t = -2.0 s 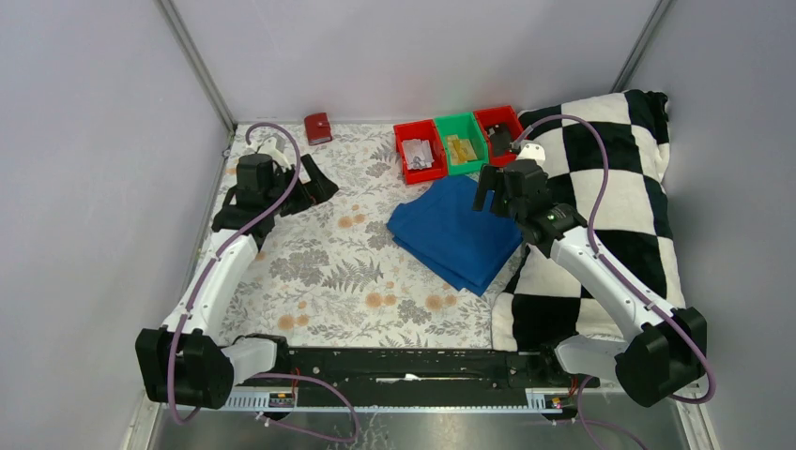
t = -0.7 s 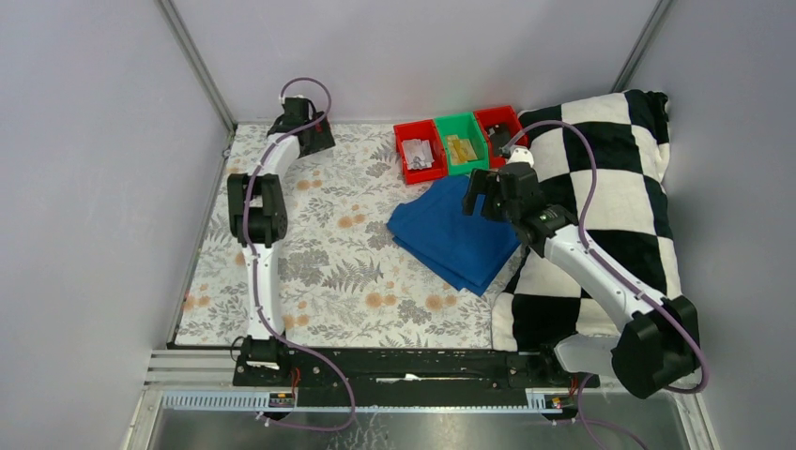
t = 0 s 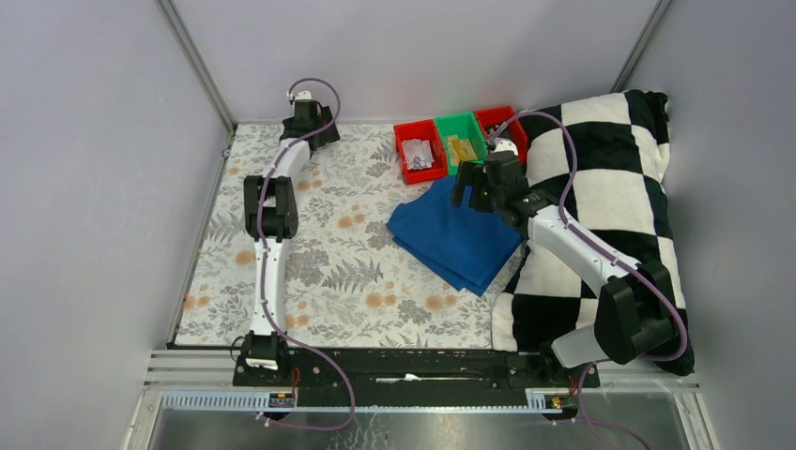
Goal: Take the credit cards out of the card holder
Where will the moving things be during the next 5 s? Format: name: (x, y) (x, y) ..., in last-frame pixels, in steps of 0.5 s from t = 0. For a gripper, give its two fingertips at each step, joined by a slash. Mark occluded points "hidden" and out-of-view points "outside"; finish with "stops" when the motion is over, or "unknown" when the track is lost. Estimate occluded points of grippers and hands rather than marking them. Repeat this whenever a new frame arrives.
red card holder: (317, 128) hidden hidden hidden (332, 164) (332, 164) (332, 182) (337, 227) (338, 233) stops
robot's left gripper: (305, 144)/(331, 135) (309, 140)/(330, 134) (316, 152)/(337, 147) (319, 169)/(342, 164) (319, 161)/(350, 156) (315, 173)/(344, 170) (320, 187)/(343, 184) (320, 246)/(352, 243) (330, 224)/(351, 220) (336, 230)/(353, 226) (344, 226)/(344, 226)
robot's right gripper: (452, 196)/(484, 199) (448, 198)/(479, 201) (446, 199)/(477, 202) (442, 198)/(472, 202) (444, 199)/(473, 203) (445, 199)/(475, 203) (444, 199)/(473, 204) (442, 208)/(470, 214) (430, 225)/(457, 230) stops

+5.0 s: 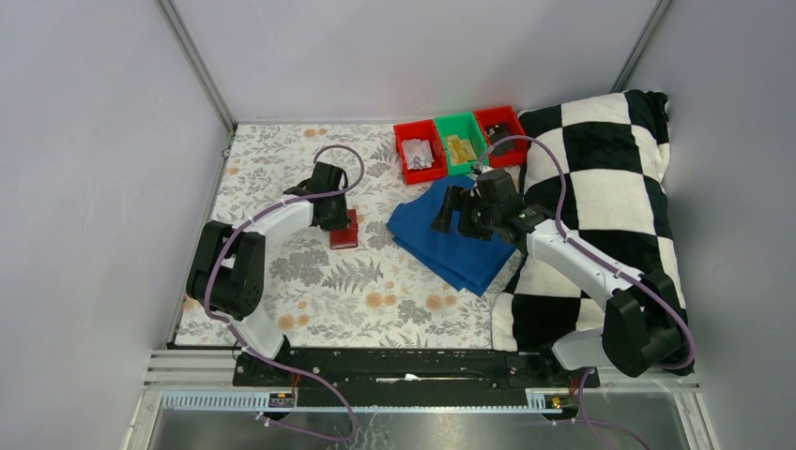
red card holder: (343, 230) (364, 241) (363, 252) (348, 252) (351, 256) (351, 256) (351, 256) (351, 256) (351, 256) (370, 256) (372, 259)
robot's left gripper: (345, 226)/(345, 226) (365, 229)/(365, 229) (354, 245)/(354, 245) (353, 245)/(367, 241) (329, 238)/(336, 233) (336, 252)/(342, 248) (336, 253)/(342, 249) (336, 253)/(342, 249) (337, 253)/(342, 249) (337, 245)/(353, 239) (338, 242)/(356, 237)
robot's right gripper: (432, 227)/(460, 231) (431, 226)/(459, 231) (428, 228)/(456, 233) (420, 233)/(447, 236) (376, 251)/(403, 244) (353, 259)/(370, 251) (350, 258)/(363, 252) (350, 253)/(361, 247) (354, 247)/(354, 247) (393, 237)/(393, 237) (385, 245)/(385, 245)

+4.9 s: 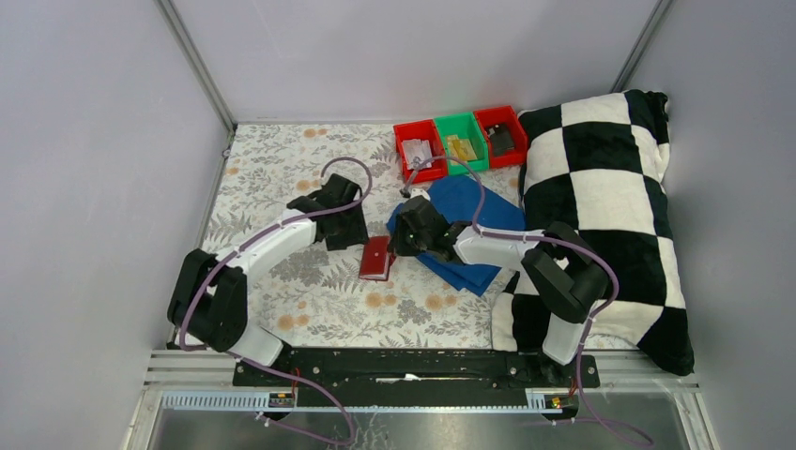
red card holder: (376, 259) (345, 261) (333, 279) (354, 285) (356, 285) (357, 285) (359, 286) (360, 286) (362, 286) (366, 288) (378, 293)
robot's left gripper: (346, 246)/(365, 241) (291, 232)/(312, 220) (301, 249)/(324, 236) (310, 255)/(331, 242) (326, 270)/(343, 257) (338, 271)/(355, 260) (366, 277)/(384, 269) (383, 274)/(401, 266) (340, 253)/(359, 243) (343, 275)/(361, 265) (357, 282)/(372, 270)
robot's right gripper: (389, 248)/(389, 248) (325, 239)/(325, 239) (354, 264)/(354, 264) (400, 281)/(400, 281) (404, 276)/(413, 274) (400, 267)/(417, 263) (405, 255)/(423, 251) (415, 251)/(433, 250) (374, 282)/(388, 275) (377, 286)/(397, 278) (392, 275)/(418, 272)

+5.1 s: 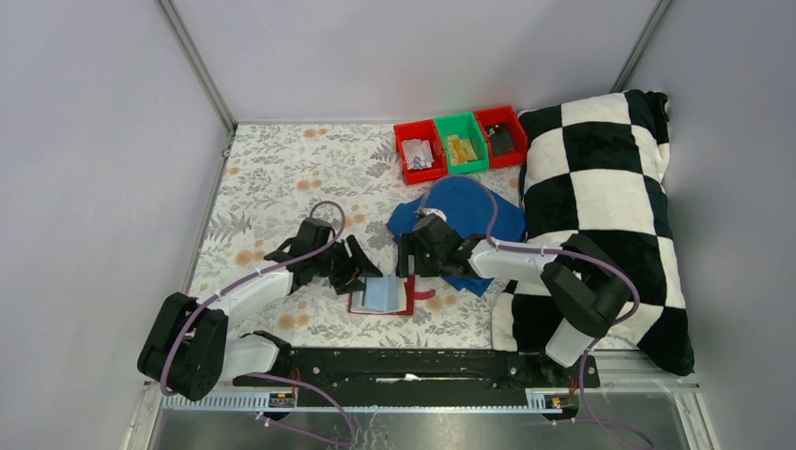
red card holder: (382, 295) (388, 296) (388, 296) (383, 295) (368, 293) (357, 292) stops
robot's left gripper: (366, 285)/(381, 273) (391, 286)/(405, 274) (392, 270)/(409, 260) (368, 288)/(382, 280) (351, 272)/(365, 264) (334, 273)/(351, 262) (332, 294)/(352, 279) (333, 295)/(353, 278) (331, 294)/(352, 277) (333, 296)/(353, 279) (342, 290)/(360, 274)
robot's right gripper: (397, 272)/(424, 271) (408, 266)/(434, 270) (420, 259)/(442, 263) (411, 295)/(423, 295) (393, 281)/(395, 281) (380, 267)/(380, 268) stops

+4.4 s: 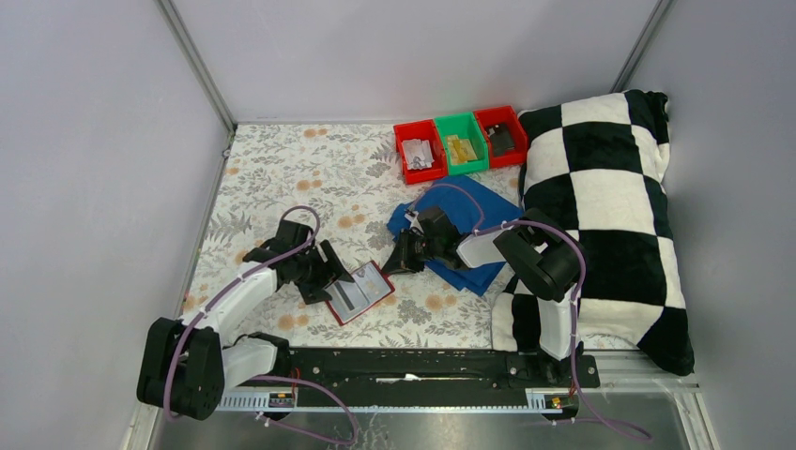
robot's left gripper: (332, 296)/(352, 280) (340, 291)/(359, 275) (364, 277)/(380, 262) (371, 265)/(388, 251) (340, 283)/(357, 270) (341, 286)/(357, 274) (340, 249)/(356, 240) (341, 280)/(355, 271) stops
robot's right gripper: (382, 271)/(383, 272) (383, 270)/(384, 271) (384, 271)/(385, 272) (389, 272)/(393, 273) (372, 272)/(378, 271) (370, 286)/(377, 285) (372, 282)/(378, 282) (368, 278)/(373, 279) (365, 280)/(369, 281) (363, 280)/(367, 281) (373, 272)/(378, 273)

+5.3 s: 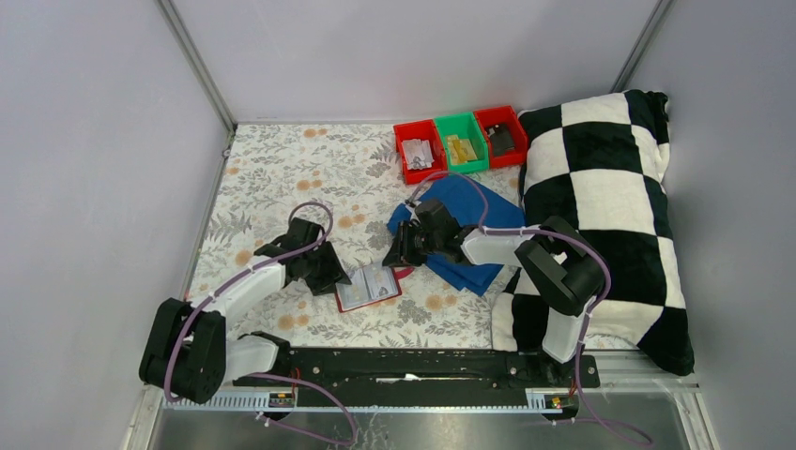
robot's left gripper: (337, 289)/(349, 281) (346, 281)/(357, 274) (346, 265)/(359, 259) (364, 267)/(375, 261) (368, 272)/(378, 265) (368, 271)/(379, 264) (368, 274)/(379, 266) (369, 274)/(380, 266) (366, 274)/(380, 266) stops

